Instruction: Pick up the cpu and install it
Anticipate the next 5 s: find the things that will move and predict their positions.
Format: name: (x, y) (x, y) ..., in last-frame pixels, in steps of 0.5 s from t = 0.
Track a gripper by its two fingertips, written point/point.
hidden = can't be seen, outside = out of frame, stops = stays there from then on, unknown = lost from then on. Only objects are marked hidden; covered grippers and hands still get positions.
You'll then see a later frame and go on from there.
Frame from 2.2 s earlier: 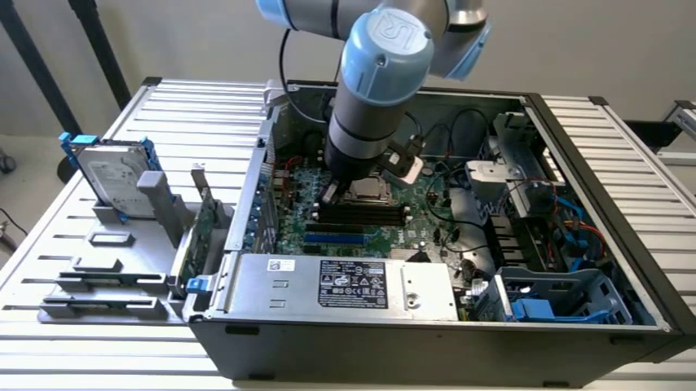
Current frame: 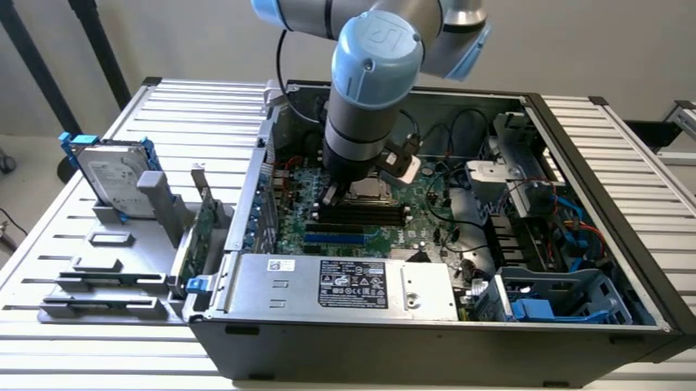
gripper: (341, 199)/(341, 198) (341, 198)/(341, 198) (341, 193)/(341, 193) (342, 184)/(342, 183) (342, 176)/(343, 176) (344, 178)/(344, 178) (347, 180)/(348, 180) (348, 184)/(348, 184) (348, 188)/(348, 188) (345, 191)/(346, 191) (343, 194)/(343, 193)

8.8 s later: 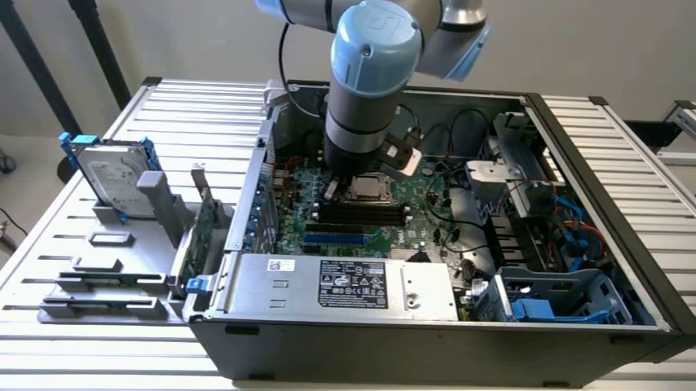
gripper: (342, 196)/(343, 195) (342, 189)/(342, 188) (340, 185)/(340, 184) (339, 181)/(339, 181) stops

